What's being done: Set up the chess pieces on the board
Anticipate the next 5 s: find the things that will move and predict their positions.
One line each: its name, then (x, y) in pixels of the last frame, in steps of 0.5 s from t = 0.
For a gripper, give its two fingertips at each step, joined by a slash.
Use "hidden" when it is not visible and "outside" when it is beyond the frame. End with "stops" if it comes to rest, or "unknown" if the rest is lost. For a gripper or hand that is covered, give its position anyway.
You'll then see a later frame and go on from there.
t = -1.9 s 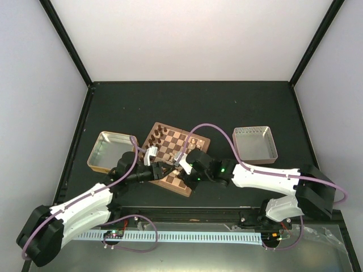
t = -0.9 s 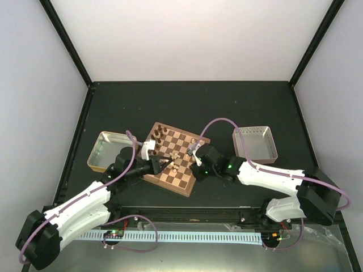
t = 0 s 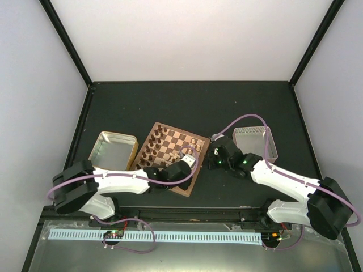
robot's left gripper: (188, 172)/(191, 173) (186, 171)/(189, 173) (186, 173)/(188, 175) (183, 172)/(190, 177) (176, 154)/(187, 159) (167, 154)/(174, 154) (173, 158)/(175, 154) (160, 157)/(164, 153) (143, 161)/(151, 156) (141, 162)/(149, 157) (132, 159)/(141, 154)
robot's right gripper: (206, 156)/(208, 156) (205, 158)/(208, 157) (205, 158)/(208, 158) (205, 158)/(207, 158) (192, 160)/(194, 160) (173, 162)/(174, 160) (172, 159)/(173, 156) (170, 157)/(173, 155) (161, 174)/(164, 171) (163, 177)/(167, 172) (154, 182)/(160, 175)

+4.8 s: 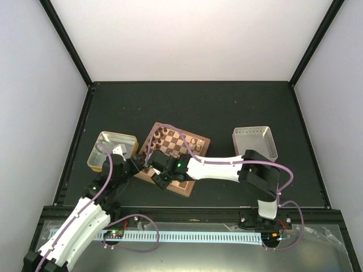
robot's left gripper: (136, 161)/(144, 156) (131, 160)/(140, 154) (137, 160)/(147, 156) (158, 162)/(163, 160) (161, 162)/(163, 161) (161, 159)/(162, 159) (178, 160)/(179, 160) (185, 157)/(187, 158) (186, 158)/(187, 159) stops
robot's right gripper: (155, 181)/(161, 174) (154, 180)/(158, 175) (159, 178)/(161, 176) (160, 169)/(162, 167) (161, 165)/(163, 164) (166, 168)/(175, 160) (200, 147)/(211, 146) (203, 149)/(214, 149) stops

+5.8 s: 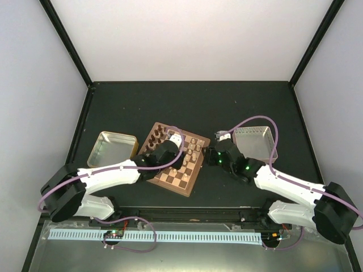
light wooden pawn: hidden (172, 155) (172, 155) (172, 155) (172, 155) hidden (162, 144) (160, 145) stops
robot's left gripper: (177, 149)/(185, 152) (153, 149)/(162, 149) (147, 152)/(155, 151) (147, 154)/(155, 153) (148, 154)/(156, 153) (152, 155)/(161, 154) (157, 148)/(164, 150) stops
robot's right gripper: (202, 149)/(213, 149) (181, 143)/(189, 140) (178, 156)/(184, 153) (176, 156)/(181, 153) (177, 154)/(180, 153) (172, 147)/(174, 146) (162, 141)/(164, 143) (160, 143)/(161, 144) stops

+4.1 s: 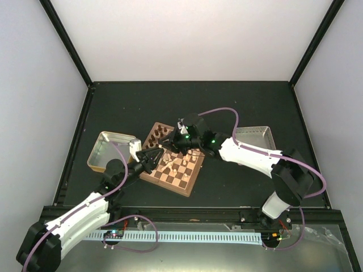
robot's left gripper: (160, 147)/(163, 149) (159, 147)/(163, 148) (160, 147)/(162, 148) (161, 149)/(162, 149) (155, 171)/(157, 171) (162, 173)/(164, 174) (164, 177)/(167, 178) (162, 176)/(169, 178) (164, 172)/(169, 174) (166, 172)/(169, 172) (177, 163)/(180, 163)
robot's right gripper: (160, 143)/(161, 144) (160, 144)/(162, 146) (160, 144)/(161, 146) (162, 143)/(170, 148) (182, 135)/(193, 138) (187, 137)/(198, 140) (211, 132)/(222, 136) (212, 134)/(223, 139) stops

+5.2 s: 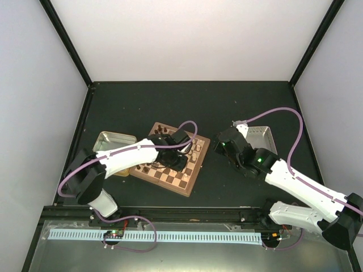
light wooden chess piece: (175, 171) (175, 171) (175, 171) hidden hidden hidden hidden hidden hidden (183, 184) (183, 184)
robot's left gripper: (179, 166)/(181, 167) (181, 167)/(183, 168) (179, 163)/(184, 166) (173, 167)/(179, 169) (172, 168)/(178, 171) (174, 171)/(176, 172) (178, 179)/(180, 181) (181, 183)/(183, 184) (179, 180)/(187, 185) (165, 168)/(172, 170) (159, 167)/(166, 168)
robot's right gripper: (215, 136)/(225, 140) (215, 136)/(225, 141) (214, 136)/(225, 140) (213, 137)/(224, 141) (214, 137)/(224, 141) (213, 137)/(224, 141) (213, 137)/(224, 142) (214, 137)/(224, 141) (214, 137)/(224, 141) (208, 137)/(218, 140) (185, 145)/(193, 145)

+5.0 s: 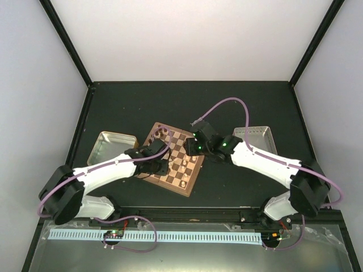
robot's left gripper: (159, 167)/(166, 168) (161, 166)/(165, 166) (163, 167)/(166, 167) (162, 166)/(166, 167) (163, 165)/(166, 166) (160, 162)/(163, 162) (163, 158)/(166, 158) (163, 157)/(166, 158) (156, 148)/(164, 149) (160, 147)/(164, 148) (161, 146)/(163, 146)
robot's right gripper: (184, 146)/(193, 145) (175, 154)/(180, 154) (169, 158)/(174, 158) (170, 158)/(173, 159) (171, 158)/(173, 158) (170, 152)/(176, 152) (168, 151)/(176, 153) (166, 151)/(168, 152) (166, 148)/(167, 150) (164, 143)/(165, 145) (164, 142)/(164, 144)

